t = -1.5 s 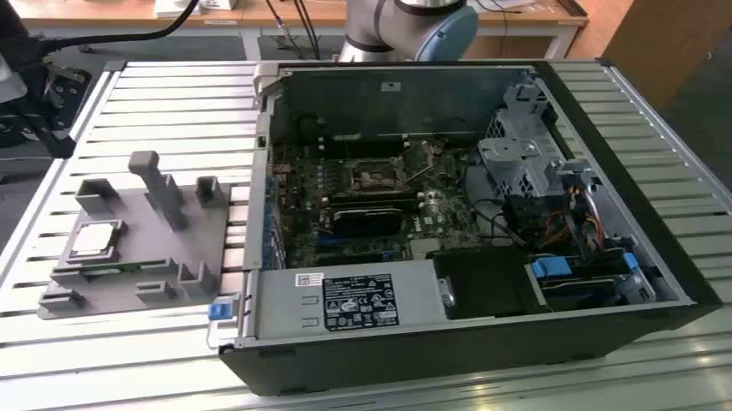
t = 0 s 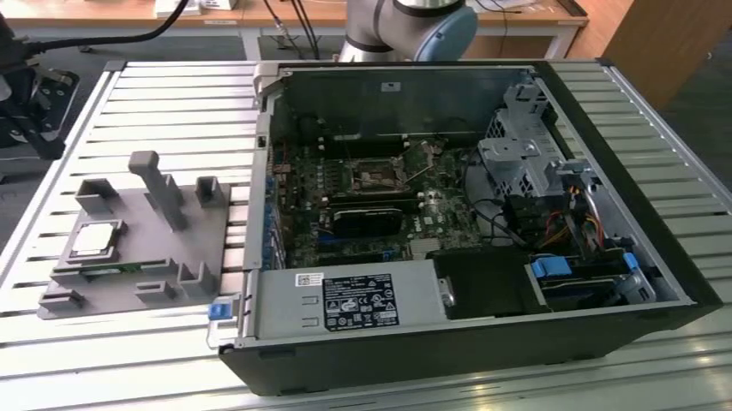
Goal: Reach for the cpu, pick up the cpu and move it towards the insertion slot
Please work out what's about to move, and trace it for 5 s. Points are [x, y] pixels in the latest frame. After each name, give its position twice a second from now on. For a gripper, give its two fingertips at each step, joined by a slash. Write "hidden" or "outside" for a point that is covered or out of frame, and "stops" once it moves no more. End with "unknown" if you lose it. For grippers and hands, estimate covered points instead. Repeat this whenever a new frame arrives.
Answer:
gripper: [60, 149]/[60, 149] [54, 152]/[53, 152] [57, 157]/[52, 158] [68, 165]/[45, 166] [77, 168]/[32, 171] [81, 172]/[20, 176] [83, 177]/[20, 181] [87, 182]/[25, 186] [89, 187]/[28, 190] [91, 191]/[30, 195] [93, 196]/[34, 200]

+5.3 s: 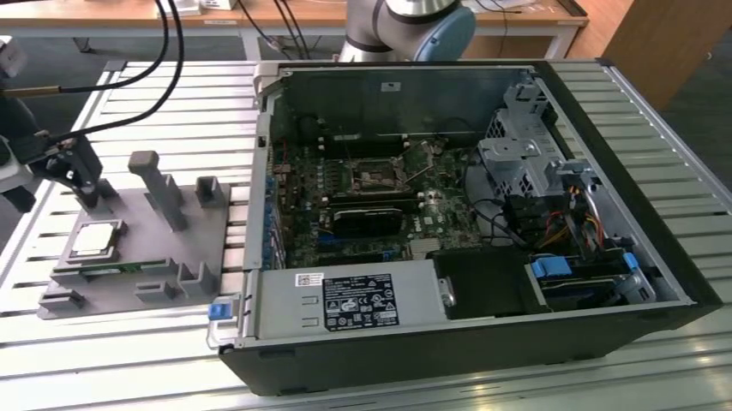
gripper: [95, 199]/[36, 203] [98, 203]/[40, 207] [100, 208]/[44, 212] [103, 213]/[47, 217] [106, 217]/[51, 221] [108, 219]/[53, 223] [108, 220]/[54, 224] [109, 220]/[55, 224] [110, 221]/[56, 225] [112, 224]/[59, 228] [115, 228]/[62, 232]

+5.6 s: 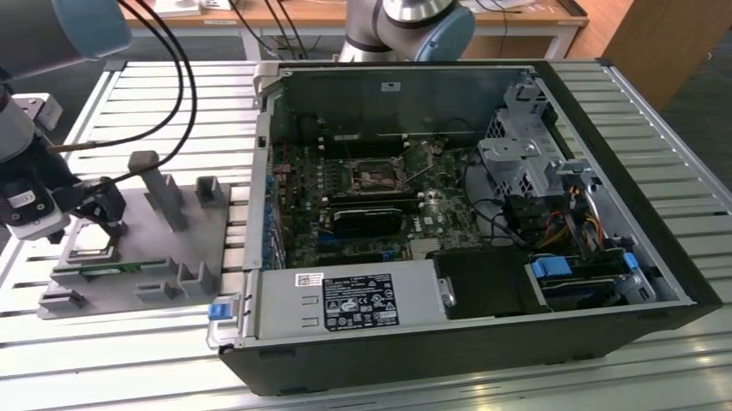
square silver CPU: [94, 239] [94, 239] [94, 239] [94, 239] [93, 237] [92, 235] [90, 233] [87, 230] [84, 226] [81, 223] [78, 220]
gripper: [118, 231]/[66, 235] [121, 231]/[69, 235] [123, 233]/[72, 237] [120, 235]/[77, 238] [117, 236]/[81, 238] [116, 235]/[82, 238] [112, 230]/[77, 232] [109, 227]/[74, 229] [108, 225]/[72, 228] [106, 223]/[70, 226] [104, 220]/[67, 223]

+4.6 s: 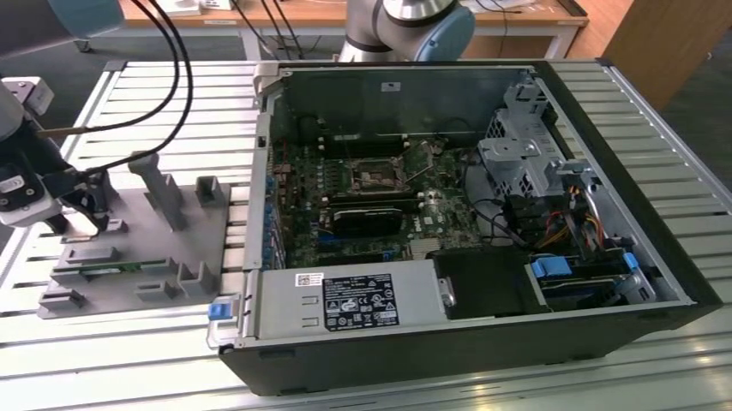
square silver CPU: [80, 223] [77, 220] [74, 217] [71, 214] [68, 211] [66, 208] [63, 205] [60, 202] [57, 199] [51, 192] [45, 185]
gripper: [106, 222]/[70, 225] [103, 220]/[67, 222] [100, 216]/[63, 219] [97, 213]/[60, 216] [95, 210]/[57, 212] [92, 206]/[53, 209] [89, 203]/[50, 206] [87, 200]/[48, 203] [85, 198]/[45, 200] [80, 191]/[39, 194] [73, 183]/[32, 186]

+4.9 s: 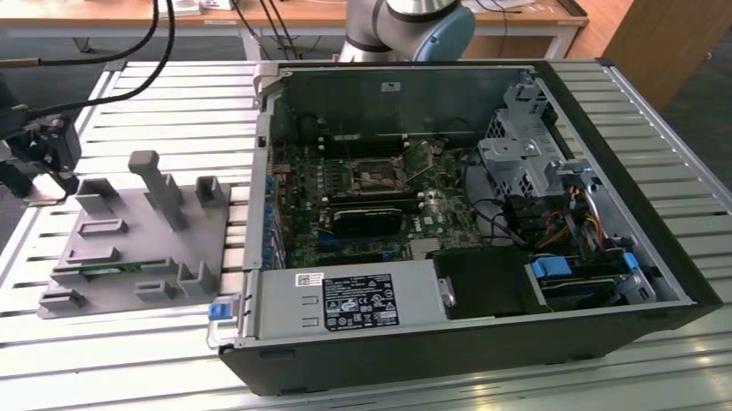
square silver CPU: [47, 187] [38, 177] [30, 167] [21, 156] [9, 144] [2, 136] hidden hidden hidden hidden [8, 107]
gripper: [75, 185]/[33, 188] [68, 177]/[25, 179] [60, 168]/[17, 170] [50, 155]/[4, 157] [40, 142]/outside [28, 127]/outside [16, 111]/outside [11, 103]/outside [21, 103]/outside [32, 103]/outside [42, 103]/outside

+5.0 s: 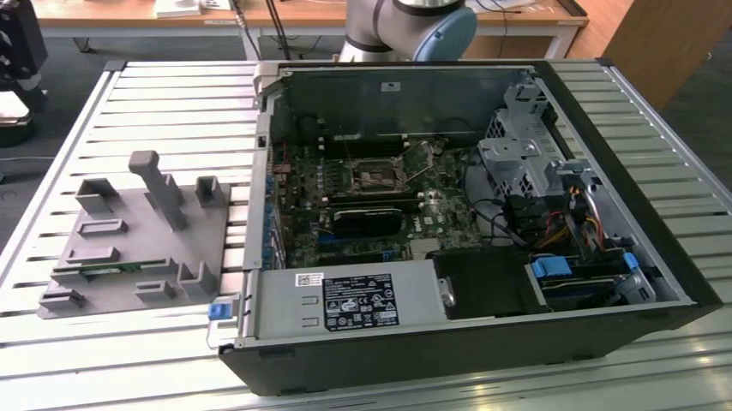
square silver CPU: [8, 107] [23, 107] [38, 107] [53, 106] [64, 106] [75, 105] [86, 105] [97, 105] [106, 104] [116, 104] [125, 103]
gripper: [42, 103]/outside [60, 102]/[10, 104] [75, 102]/[25, 104] [86, 102]/[36, 103] [97, 102]/[48, 103] [108, 101]/[59, 103] [119, 101]/[70, 103] [129, 101]/[81, 102] [138, 100]/[90, 102] [147, 100]/[99, 101] [156, 99]/[108, 100]

